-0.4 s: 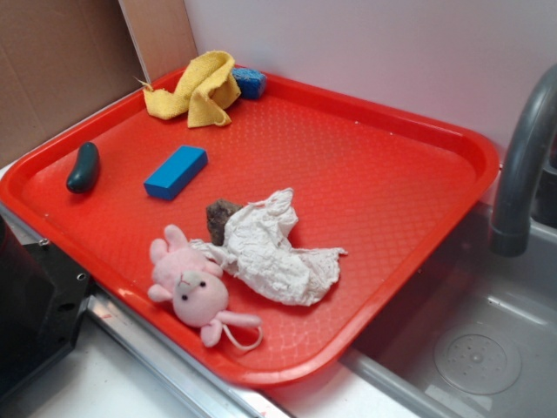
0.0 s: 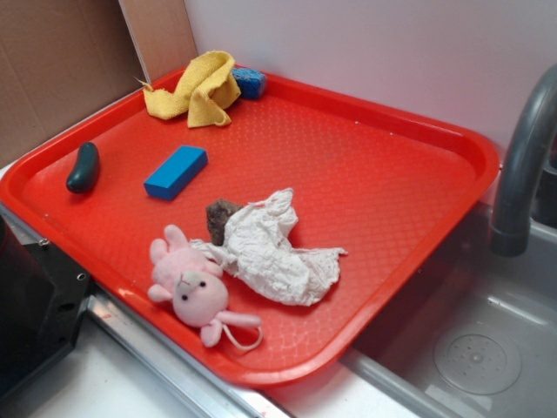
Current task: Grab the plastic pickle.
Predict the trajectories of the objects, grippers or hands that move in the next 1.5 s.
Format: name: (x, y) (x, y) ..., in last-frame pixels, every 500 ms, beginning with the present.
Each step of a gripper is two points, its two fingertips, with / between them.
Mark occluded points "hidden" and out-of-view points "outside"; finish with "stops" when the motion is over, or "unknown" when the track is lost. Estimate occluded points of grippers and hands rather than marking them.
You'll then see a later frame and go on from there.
robot's right gripper: outside (58, 78)/(116, 72) (34, 144)/(99, 128) (69, 175)/(127, 162)

